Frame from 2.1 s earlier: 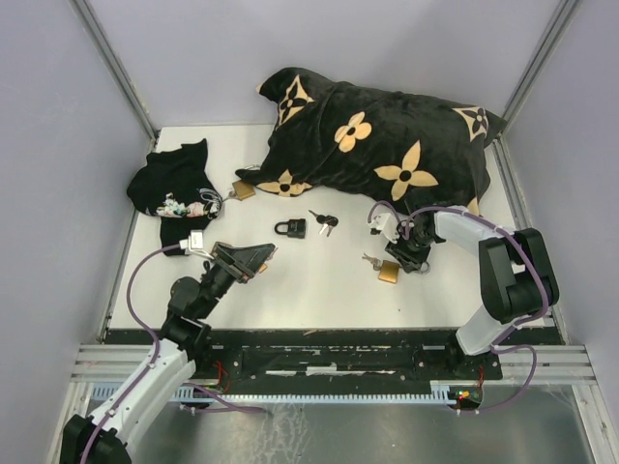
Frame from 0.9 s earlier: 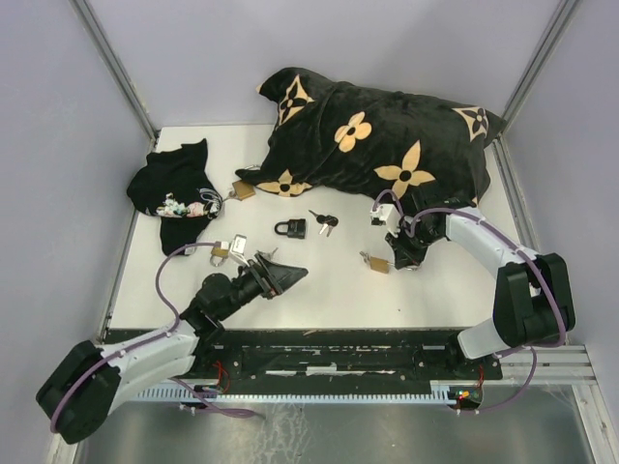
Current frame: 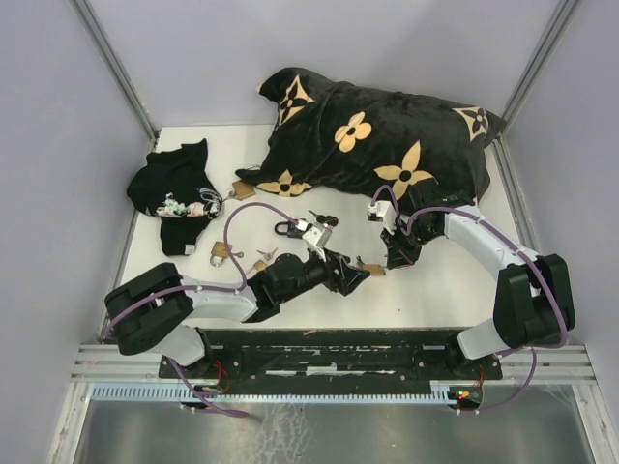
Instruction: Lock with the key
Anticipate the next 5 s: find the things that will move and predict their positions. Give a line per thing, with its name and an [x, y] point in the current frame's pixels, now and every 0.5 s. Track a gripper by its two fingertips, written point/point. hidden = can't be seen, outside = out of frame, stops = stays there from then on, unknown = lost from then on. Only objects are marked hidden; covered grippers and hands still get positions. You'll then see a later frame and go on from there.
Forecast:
long-shackle brass padlock: [383, 269] [382, 269] [377, 271] [372, 273] [366, 276] [363, 278] stops
robot's left gripper: [350, 259]/[368, 271] [358, 256]/[366, 284] [378, 265]/[380, 281] [381, 271]/[381, 272] [357, 278]/[358, 280] [351, 285]/[352, 286] [349, 285]/[350, 286] [349, 280]/[351, 288] [348, 279]/[351, 293] [353, 289]/[353, 290] [351, 288]/[351, 289]
robot's right gripper: [388, 266]/[388, 266] [388, 266]/[388, 266] [389, 266]/[389, 266] [389, 268]/[389, 268] [394, 274]/[393, 243] [385, 280]/[378, 257] [375, 274]/[375, 274] stops

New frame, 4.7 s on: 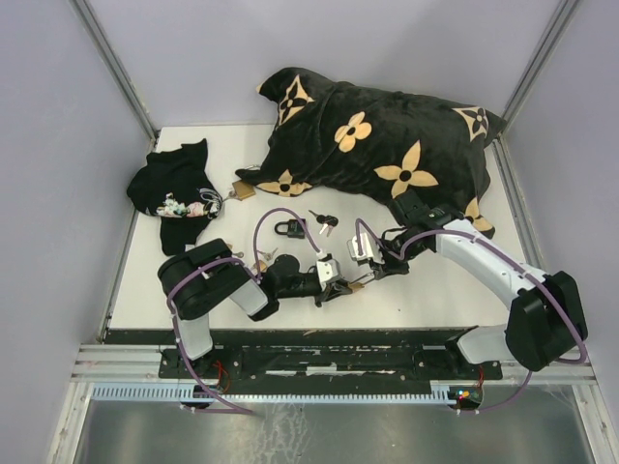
long-shackle brass padlock: [362, 283] [361, 282] [360, 281] [358, 281] [355, 282] [352, 283] [348, 283] [346, 283] [351, 274] [352, 264] [346, 250]
small silver keys on ring: hidden hidden hidden hidden hidden hidden hidden [330, 298] [334, 291] [338, 285] [340, 275]
robot's left gripper: [352, 289]/[352, 290] [351, 288]/[351, 289] [351, 288]/[351, 289] [351, 286]/[351, 287] [349, 286]/[349, 287] [342, 288]/[343, 289] [342, 281]/[345, 292] [343, 267]/[347, 286] [347, 281]/[347, 285] [350, 279]/[351, 285] [349, 264]/[350, 267]
robot's right gripper: [375, 277]/[375, 276] [373, 277]/[373, 277] [373, 279]/[373, 279] [371, 274]/[371, 274] [367, 273]/[367, 273] [358, 279]/[358, 279] [356, 280]/[356, 279] [357, 278]/[357, 277] [360, 268]/[360, 268] [363, 266]/[363, 265] [365, 248]/[365, 217]

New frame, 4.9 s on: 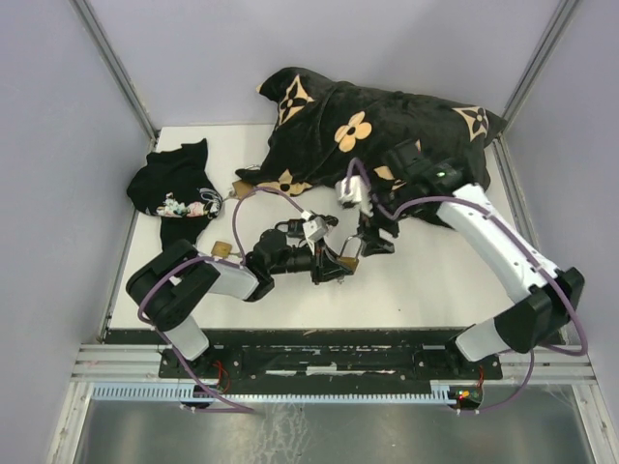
long-shackle brass padlock: [349, 255] [323, 207] [326, 193] [326, 190] [323, 191] [321, 192] [308, 179] [290, 158] [312, 172] [361, 243] [368, 240]
small silver keys on ring: [340, 279] [332, 238] [341, 232] [341, 228] [339, 228] [337, 228] [340, 229] [348, 231] [380, 231] [387, 242] [387, 249]
robot's left gripper: [352, 268]/[352, 270] [335, 219]/[336, 220] [339, 200]/[340, 201] [341, 196]/[341, 196] [340, 196]/[340, 196] [334, 201]/[334, 201] [331, 190]/[332, 190] [299, 153]/[299, 152] [324, 178]/[324, 177] [370, 262]/[372, 261] [364, 248]/[376, 246]
robot's right gripper: [363, 254]/[360, 224] [351, 242]/[356, 222] [339, 217]/[342, 210] [335, 221]/[336, 216] [335, 216]/[335, 216] [334, 220]/[334, 220] [334, 209]/[334, 209] [339, 222]/[339, 222] [374, 222]/[375, 222] [391, 234]/[392, 234] [388, 240]/[397, 238]

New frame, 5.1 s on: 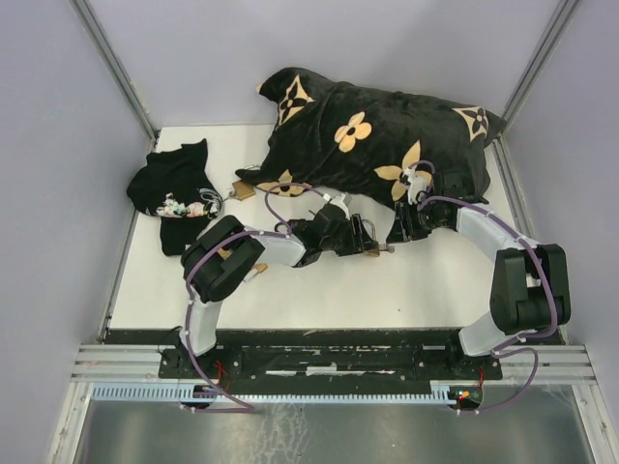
large brass padlock with key: [246, 186] [246, 186] [246, 186] [246, 186] [246, 186] [246, 186] [246, 186] [248, 189] [260, 219] [276, 228] [283, 231]
robot's left gripper: [362, 248]/[375, 245] [309, 194]/[336, 195] [237, 176]/[262, 172] [229, 184]/[255, 184] [226, 189]/[247, 188] [232, 195]/[251, 193] [232, 186]/[255, 185] [237, 188]/[252, 187] [247, 224]/[263, 223] [267, 232]/[280, 229] [275, 234]/[286, 229]
robot's right gripper: [388, 240]/[397, 238] [385, 228]/[396, 222] [381, 221]/[390, 213] [382, 220]/[392, 213] [382, 221]/[392, 213] [383, 221]/[393, 214] [383, 222]/[393, 215] [382, 222]/[392, 215] [381, 223]/[389, 216] [335, 236]/[345, 227] [315, 219]/[314, 188]

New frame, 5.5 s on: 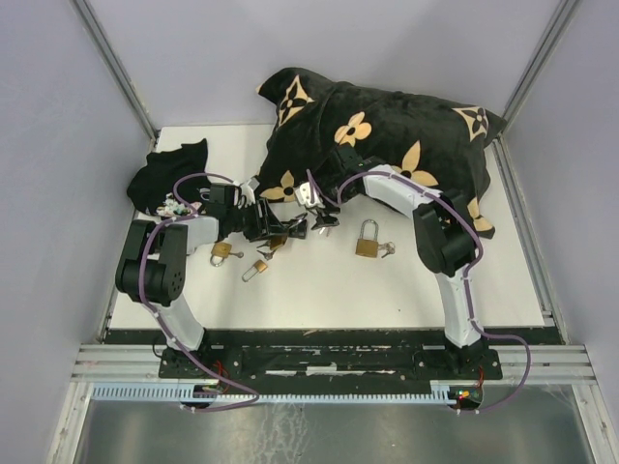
large brass padlock with key: [284, 233] [287, 231] [300, 223] [329, 244] [347, 256] [346, 252] [344, 250] [343, 250] [345, 252] stops
robot's left gripper: [277, 236]/[288, 232] [277, 235]/[287, 231] [265, 201]/[281, 203] [303, 227]/[314, 257] [339, 244]/[342, 273] [352, 250]/[353, 264] [347, 250]/[349, 262] [348, 254]/[349, 258] [350, 259]/[350, 263] [348, 259]/[347, 263] [346, 262]/[346, 266]
robot's right gripper: [313, 229]/[302, 205] [299, 219]/[299, 219] [310, 213]/[310, 213] [353, 232]/[353, 232] [361, 244]/[361, 244] [360, 244]/[360, 244] [359, 238]/[359, 238] [358, 239]/[358, 239] [357, 247]/[357, 243] [364, 259]/[363, 253] [364, 259]/[364, 257]

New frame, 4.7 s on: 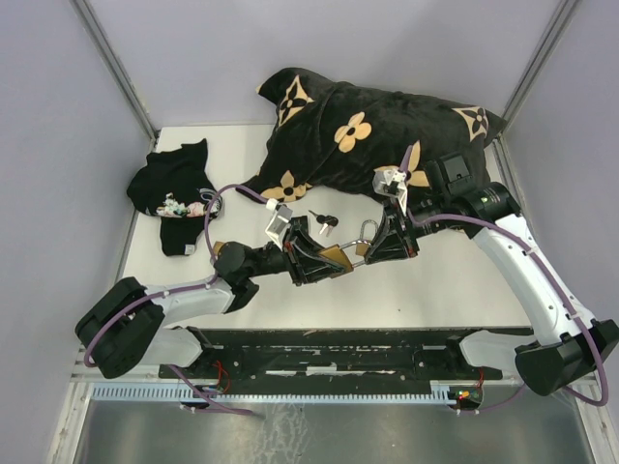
large brass padlock with key: [344, 257] [342, 255] [345, 259] [352, 272] [359, 290] [352, 293] [347, 295] [343, 294] [339, 294] [337, 291] [340, 281]
robot's left gripper: [346, 261]/[346, 265] [345, 259]/[344, 263] [349, 263]/[348, 266] [354, 278]/[355, 282] [357, 297]/[358, 301] [350, 299]/[351, 304] [348, 300]/[349, 305] [342, 300]/[343, 305] [338, 301]/[339, 306] [336, 300]/[337, 305] [333, 255]/[342, 280]
robot's right gripper: [365, 259]/[364, 257] [359, 257]/[359, 256] [355, 255]/[355, 253] [363, 272]/[363, 270] [368, 289]/[368, 287] [360, 292]/[359, 290] [358, 295]/[357, 293] [349, 297]/[349, 295] [343, 299]/[343, 297] [337, 296]/[337, 294] [346, 282]/[346, 280]

